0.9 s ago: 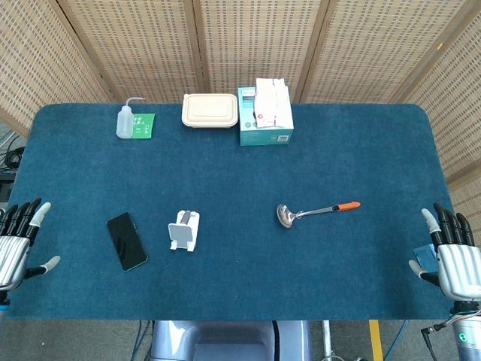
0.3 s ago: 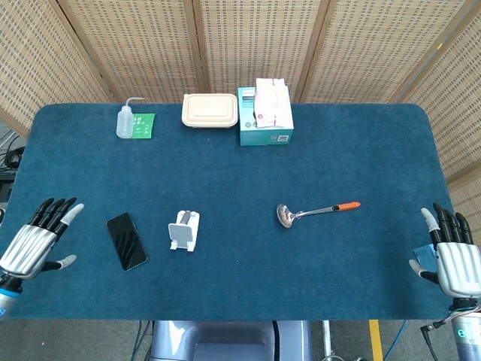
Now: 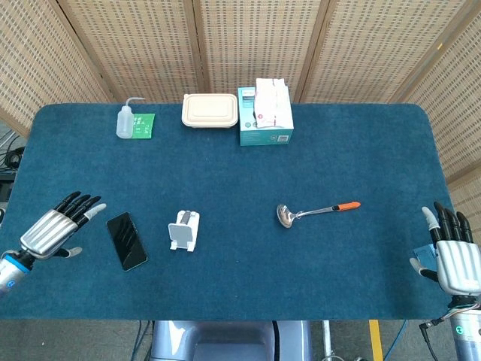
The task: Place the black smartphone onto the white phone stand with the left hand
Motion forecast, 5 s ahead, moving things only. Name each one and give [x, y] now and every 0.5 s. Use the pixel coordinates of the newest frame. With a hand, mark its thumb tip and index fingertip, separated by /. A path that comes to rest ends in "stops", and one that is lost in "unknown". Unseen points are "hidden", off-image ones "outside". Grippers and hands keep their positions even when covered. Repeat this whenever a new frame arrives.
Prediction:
black smartphone: [127, 241] [127, 241] [127, 241] [123, 243] [122, 244] [118, 227] [149, 212] [172, 212] [180, 217] [182, 220] [183, 225]
left robot hand: [81, 249]/[105, 205] [105, 253]/[139, 226] [104, 253]/[138, 229] [106, 253]/[137, 231] [107, 253]/[136, 232] [104, 237]/[132, 215] [135, 219]/[167, 212] [154, 214]/[189, 219] [161, 218]/[198, 227] [164, 221]/[200, 229] [166, 220]/[207, 221]
right robot hand: [411, 259]/[423, 208] [411, 257]/[424, 206] [412, 257]/[425, 206] [412, 257]/[425, 206] [412, 257]/[425, 206] [412, 258]/[425, 207] [413, 259]/[428, 207] [416, 258]/[432, 206] [419, 258]/[437, 206] stops

